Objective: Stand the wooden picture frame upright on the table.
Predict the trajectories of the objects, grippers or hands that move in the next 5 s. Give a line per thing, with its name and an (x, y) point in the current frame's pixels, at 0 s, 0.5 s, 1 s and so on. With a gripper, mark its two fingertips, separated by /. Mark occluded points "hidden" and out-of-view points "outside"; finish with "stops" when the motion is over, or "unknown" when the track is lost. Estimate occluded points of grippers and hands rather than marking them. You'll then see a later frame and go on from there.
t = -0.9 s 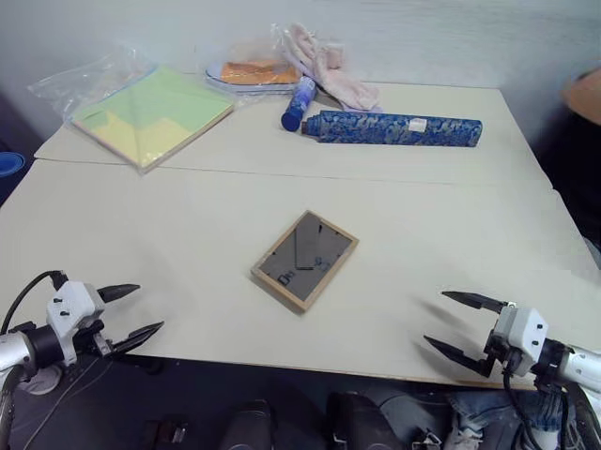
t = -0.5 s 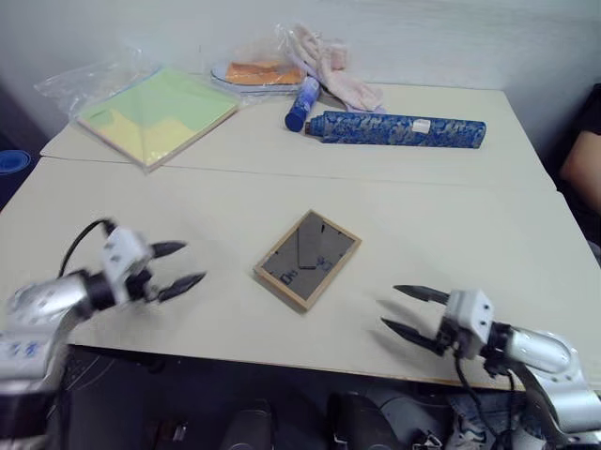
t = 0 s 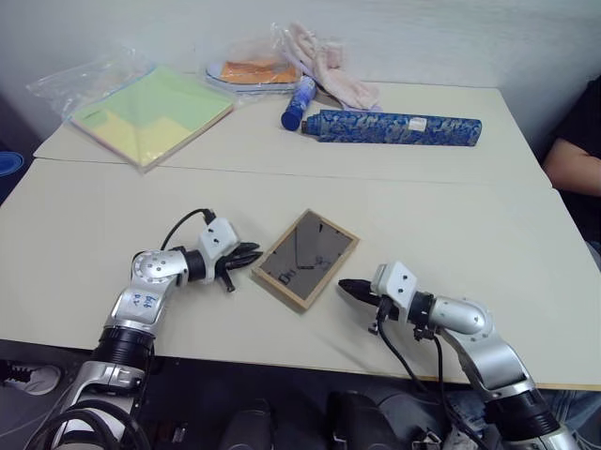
wooden picture frame: (305, 261) (307, 259) (308, 258) (310, 256) (312, 250) (310, 242) (312, 247) (301, 254) (298, 252) (301, 255) (306, 259)
left gripper: (260, 246)/(263, 252) (272, 256)/(276, 259) (285, 267)/(289, 266) (297, 273)/(302, 269) (306, 278)/(311, 275) (304, 273)/(312, 274) (309, 278)/(316, 280) (294, 283)/(299, 282) (291, 281)/(295, 277) (297, 282)/(301, 278) (299, 285)/(304, 281)
right gripper: (338, 281)/(338, 284) (340, 278)/(340, 281) (342, 274)/(342, 278) (343, 271)/(343, 274) (340, 264)/(337, 272) (319, 222)/(303, 256) (317, 232)/(310, 277) (365, 222)/(358, 276) (354, 225)/(350, 261) (351, 221)/(345, 245) (335, 218)/(334, 254)

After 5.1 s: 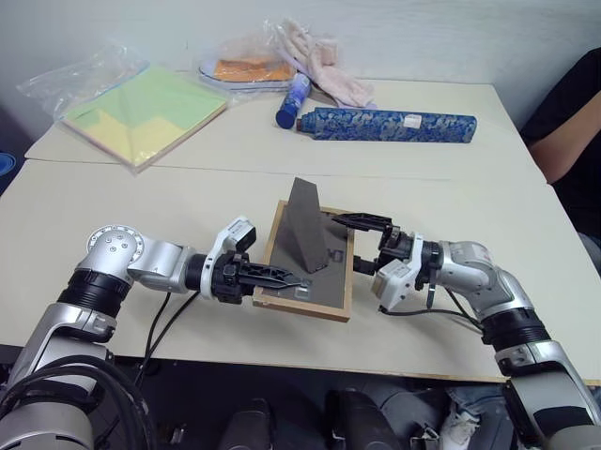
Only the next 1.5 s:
wooden picture frame: (307, 260) (310, 257) (326, 226) (355, 189)
left gripper: (300, 286)/(304, 282) (304, 283)/(309, 279) (264, 259)/(275, 259) (224, 239)/(235, 260)
right gripper: (331, 217)/(331, 257) (330, 226)/(330, 246) (338, 217)/(334, 235) (353, 207)/(345, 223)

